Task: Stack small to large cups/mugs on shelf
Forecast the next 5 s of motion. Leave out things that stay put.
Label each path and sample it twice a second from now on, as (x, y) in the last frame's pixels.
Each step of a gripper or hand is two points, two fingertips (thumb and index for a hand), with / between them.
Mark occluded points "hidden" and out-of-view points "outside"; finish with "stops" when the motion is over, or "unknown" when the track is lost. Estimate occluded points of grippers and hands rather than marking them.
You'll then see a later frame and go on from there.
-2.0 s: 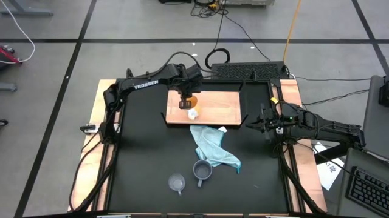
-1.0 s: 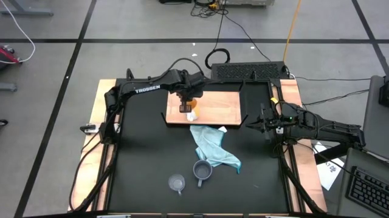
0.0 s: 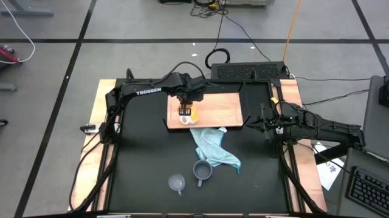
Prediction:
white mug with orange interior: (189, 114) (191, 115) (196, 115) stops
left gripper: (188, 107)/(189, 102) (191, 108)/(191, 103) (194, 108)/(195, 104) (195, 108)/(196, 104) (196, 109)/(196, 105) (196, 109)/(196, 105) (196, 108)/(197, 104) (197, 109)/(197, 104) (197, 109)/(197, 103) (196, 110)/(196, 101) (194, 108)/(194, 99)

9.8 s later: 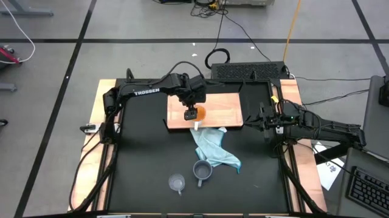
white mug with orange interior: (198, 115) (198, 115) (195, 113) (192, 112) (189, 110) (187, 110) (185, 110) (184, 109) (185, 110) (184, 110) (182, 112)
left gripper: (197, 108)/(196, 105) (196, 108)/(196, 104) (194, 106)/(193, 103) (192, 105)/(191, 101) (190, 104)/(188, 100) (188, 103)/(186, 100) (185, 103)/(184, 99) (185, 102)/(184, 99) (185, 103)/(184, 99) (185, 104)/(183, 100) (183, 107)/(181, 100)
passerby's hand: outside outside outside outside (368, 13)/(365, 19) (338, 9)/(335, 15) (307, 5)/(305, 10) (303, 10)/(305, 16) outside (246, 1)/(248, 5) outside

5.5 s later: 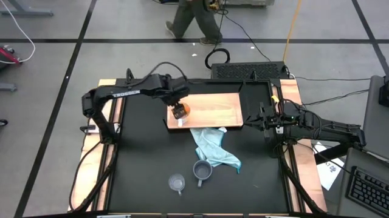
left gripper: (182, 105)/(179, 97) (167, 110)/(165, 102) (155, 113)/(154, 110) (163, 121)/(163, 119) (163, 126)/(163, 124) (163, 127)/(163, 126) (163, 129)/(163, 127) (163, 133)/(163, 131) stops
right gripper: (244, 125)/(244, 123) (244, 124)/(244, 122) (246, 122)/(246, 121) (245, 123)/(245, 121) (244, 124)/(244, 122) (243, 125)/(243, 123) (244, 125)/(244, 123) (244, 126)/(244, 124) (245, 128)/(245, 126) (243, 130)/(243, 128) (238, 132)/(238, 130)
passerby's hand: outside outside outside outside outside outside outside outside (66, 4)/(69, 8) outside (58, 2)/(66, 7)

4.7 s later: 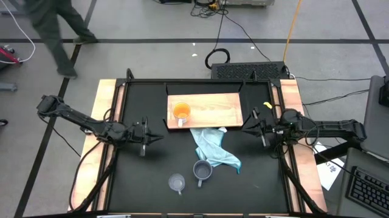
right gripper: (242, 131)/(242, 130) (236, 135)/(236, 133) (229, 147)/(228, 145) (214, 158)/(212, 154) (209, 159)/(206, 152) (206, 161)/(203, 154) (205, 164)/(201, 156) (204, 168)/(200, 159) (204, 167)/(201, 160) stops
passerby's hand: outside (60, 7)/(67, 12) (77, 25)/(74, 33) (104, 21)/(102, 27) (120, 10)/(117, 15) (132, 8)/(129, 11) (142, 12)/(137, 15) (151, 15)/(146, 18) (156, 20)/(151, 24) (157, 13)/(151, 17) outside

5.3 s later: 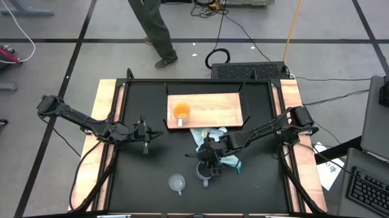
gray mug: (205, 171) (206, 171) (208, 170) (208, 148) (208, 125) (209, 113) (209, 111) (209, 111) stops
right gripper: (204, 164)/(202, 161) (205, 163)/(203, 160) (205, 162)/(204, 159) (206, 140)/(205, 137) (206, 118)/(206, 115) (207, 107)/(208, 104) (207, 104)/(207, 101) (207, 104)/(208, 101) stops
passerby's hand: outside outside outside outside (137, 19)/(137, 27) (160, 24)/(156, 30) outside outside (239, 16)/(232, 19) (275, 10)/(268, 15) outside

